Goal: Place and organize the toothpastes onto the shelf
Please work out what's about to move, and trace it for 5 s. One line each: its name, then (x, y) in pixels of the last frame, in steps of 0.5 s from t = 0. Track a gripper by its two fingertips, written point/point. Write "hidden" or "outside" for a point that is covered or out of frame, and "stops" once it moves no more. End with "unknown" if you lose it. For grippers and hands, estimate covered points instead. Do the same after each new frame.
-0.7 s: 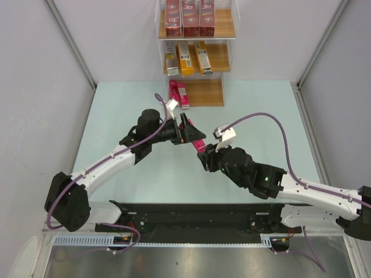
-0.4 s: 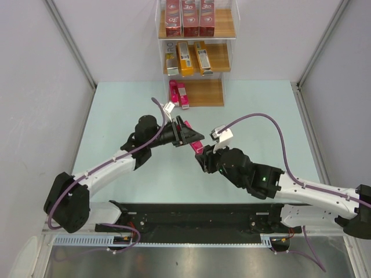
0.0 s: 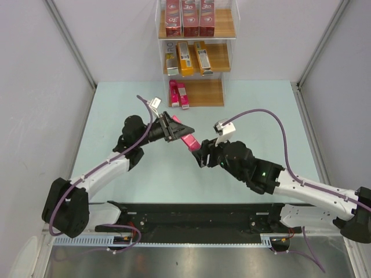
pink toothpaste box: (188, 137) (182, 135) (184, 134) (197, 133) (201, 132) (198, 114) (195, 103) (194, 105) (194, 105) (195, 105) (196, 98)
robot's left gripper: (192, 131)/(194, 129) (189, 127)/(190, 126) (190, 127)/(191, 127) (173, 123)/(185, 121) (142, 131)/(162, 126) (143, 136)/(162, 132) (143, 138)/(163, 135) (144, 138)/(163, 134) (145, 140)/(164, 137) stops
robot's right gripper: (193, 151)/(205, 146) (182, 153)/(190, 148) (186, 153)/(189, 151) (200, 143)/(203, 143) (202, 143)/(205, 144) (197, 122)/(200, 124) (194, 106)/(196, 108) (189, 108)/(197, 117) (189, 115)/(198, 123) (193, 127)/(193, 128) (194, 115)/(194, 115)

